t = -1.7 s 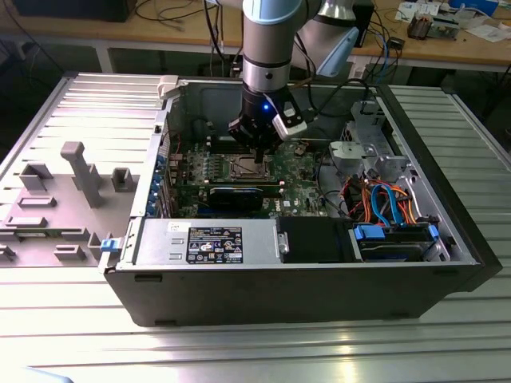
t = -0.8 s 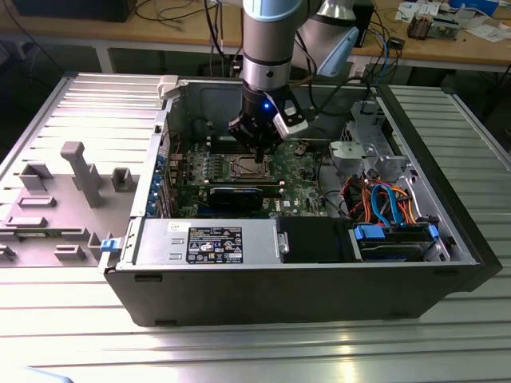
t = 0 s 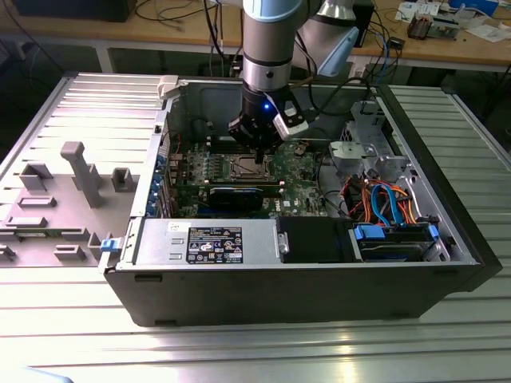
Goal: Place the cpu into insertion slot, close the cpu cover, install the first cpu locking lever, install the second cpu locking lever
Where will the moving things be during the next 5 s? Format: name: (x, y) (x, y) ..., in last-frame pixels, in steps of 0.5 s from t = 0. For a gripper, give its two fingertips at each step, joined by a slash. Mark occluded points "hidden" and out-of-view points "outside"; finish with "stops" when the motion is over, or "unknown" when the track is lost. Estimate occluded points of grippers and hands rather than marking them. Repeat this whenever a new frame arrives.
gripper: (260, 160)/(259, 160) (260, 160)/(259, 160) (260, 160)/(259, 160) (260, 157)/(260, 157) (260, 158)/(259, 158) (256, 159)/(256, 159) (256, 158)/(256, 158) (256, 163)/(256, 163) (254, 167)/(254, 167) (249, 170)/(249, 170) (243, 173)/(242, 173)

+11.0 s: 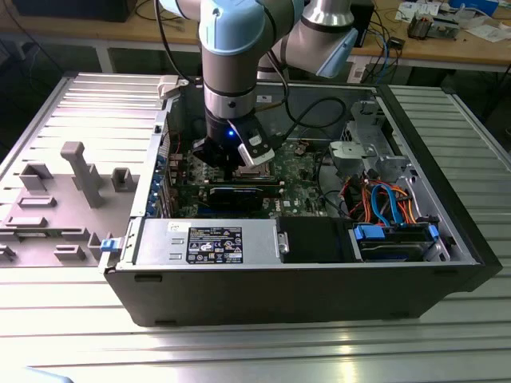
gripper: (229, 177)/(228, 177) (229, 177)/(228, 177) (229, 177)/(228, 177) (229, 177)/(228, 177) (229, 176)/(228, 176) (229, 176)/(228, 176) (229, 175)/(229, 175) (229, 169)/(229, 169) (229, 162)/(229, 162) (231, 156)/(230, 156) (239, 156)/(239, 156)

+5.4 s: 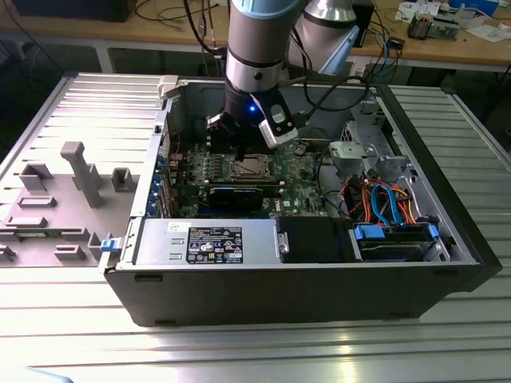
gripper: (240, 158)/(240, 158) (240, 161)/(240, 161) (240, 161)/(240, 161) (240, 161)/(240, 161) (241, 161)/(240, 161) (243, 163)/(242, 163) (238, 167)/(238, 167) (236, 172)/(236, 172) (236, 173)/(236, 173) stops

